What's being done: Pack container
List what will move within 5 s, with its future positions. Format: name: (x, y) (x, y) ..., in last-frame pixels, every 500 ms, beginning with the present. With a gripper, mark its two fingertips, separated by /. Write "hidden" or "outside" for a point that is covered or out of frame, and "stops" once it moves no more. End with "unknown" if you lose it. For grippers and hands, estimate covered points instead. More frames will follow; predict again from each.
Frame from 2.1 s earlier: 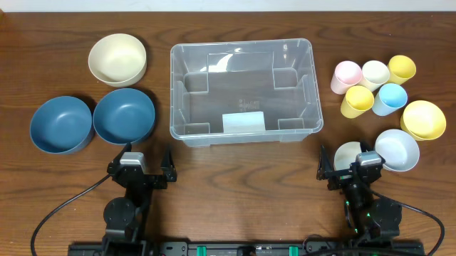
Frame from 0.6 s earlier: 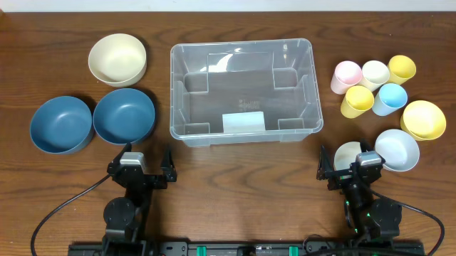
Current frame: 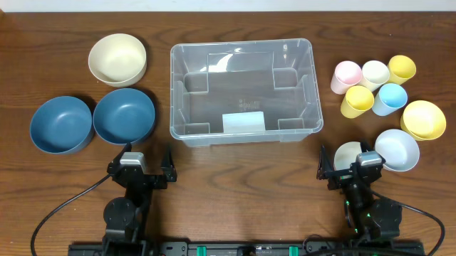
small white bowl: (356, 164) (356, 164) (356, 164) (356, 164) (356, 164) (356, 164) (356, 164) (356, 165) (351, 170) (345, 171) (348, 149)
robot's right gripper: (321, 145)/(359, 139) (321, 145)/(358, 138) (332, 127)/(372, 126) (315, 123)/(348, 123) (348, 129)/(389, 146) (363, 139)/(401, 162) (362, 168)/(390, 194) (358, 180)/(372, 195) (359, 190)/(364, 195) (357, 187)/(357, 187) (359, 179)/(359, 179)

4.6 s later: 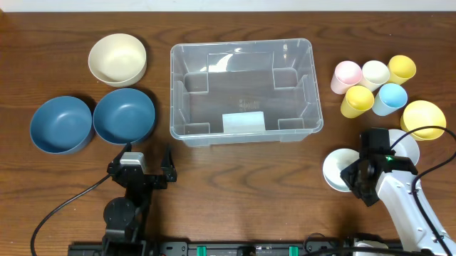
small white bowl: (345, 171) (349, 146) (328, 116) (287, 87) (270, 77) (271, 79) (275, 81) stops
robot's right gripper: (356, 187)/(357, 187) (361, 172)/(361, 172) (356, 113)/(356, 113) (297, 82)/(297, 82) (290, 78)/(290, 78) (289, 74)/(289, 74) (287, 77)/(290, 76) (280, 78)/(298, 74) (262, 62)/(293, 58) (321, 66)/(356, 75) (387, 124)/(420, 147)

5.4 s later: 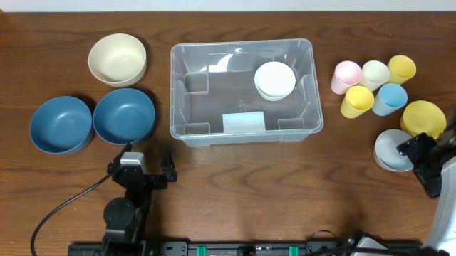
small pale grey bowl: (397, 151) (397, 151) (396, 151) (385, 149) (380, 126) (340, 89) (281, 81) (277, 79) stops
robot's right gripper: (407, 155)/(428, 185) (403, 151)/(420, 177) (394, 168)/(400, 177) (393, 172)/(393, 172) (408, 138)/(408, 138) (352, 86)/(352, 86) (295, 87)/(295, 87) (295, 80)/(295, 80) (283, 77)/(303, 79) (279, 71)/(304, 72) (353, 72)/(390, 89)

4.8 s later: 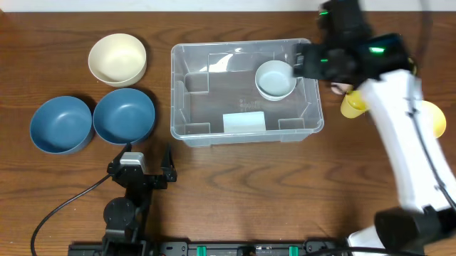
small yellow bowl: (423, 120) (423, 120) (423, 120) (423, 120) (419, 126) (419, 118) (340, 90) (278, 71) (279, 68) (279, 76) (279, 78)
robot's right gripper: (299, 64)/(335, 70) (421, 94)/(453, 124) (441, 125)/outside (431, 126)/(444, 155) (424, 147)/(424, 147) (421, 144)/(421, 144) (357, 87)/(357, 87) (288, 69)/(288, 69) (301, 70)/(301, 70) (289, 74)/(301, 77) (279, 81)/(296, 85)

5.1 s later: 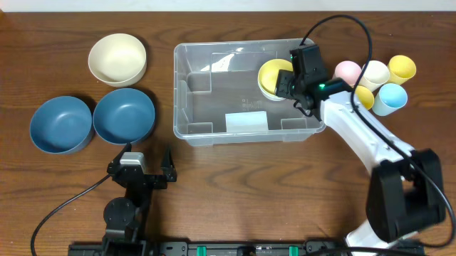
yellow cup: (357, 102) (357, 102) (357, 102) (357, 102) (356, 105) (354, 110) (352, 103) (332, 95) (283, 102) (279, 110) (277, 107)
robot's right gripper: (278, 80)/(296, 83) (317, 74)/(350, 82) (371, 86)/(400, 104) (358, 100)/(374, 111) (357, 106)/(370, 115) (364, 117)/(364, 117) (370, 105)/(370, 105) (334, 92)/(334, 92) (292, 106)/(292, 106) (288, 113)/(288, 113) (283, 112)/(293, 115)

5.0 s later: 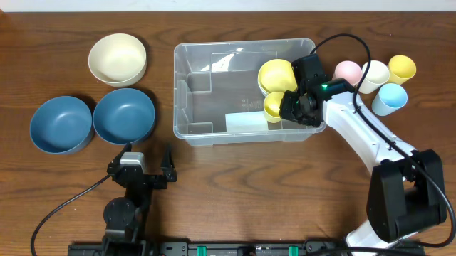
light blue cup: (390, 100) (390, 100) (390, 100) (390, 100) (390, 100) (389, 103) (368, 95) (343, 84) (302, 86) (282, 93) (282, 97)
robot's right gripper: (283, 112)/(293, 115) (275, 98)/(291, 102) (310, 77)/(330, 84) (378, 85)/(396, 98) (400, 101)/(414, 116) (393, 112)/(396, 115) (382, 124)/(382, 124) (360, 82)/(360, 82) (298, 87)/(298, 87) (289, 96)/(289, 96) (292, 99)/(292, 99)

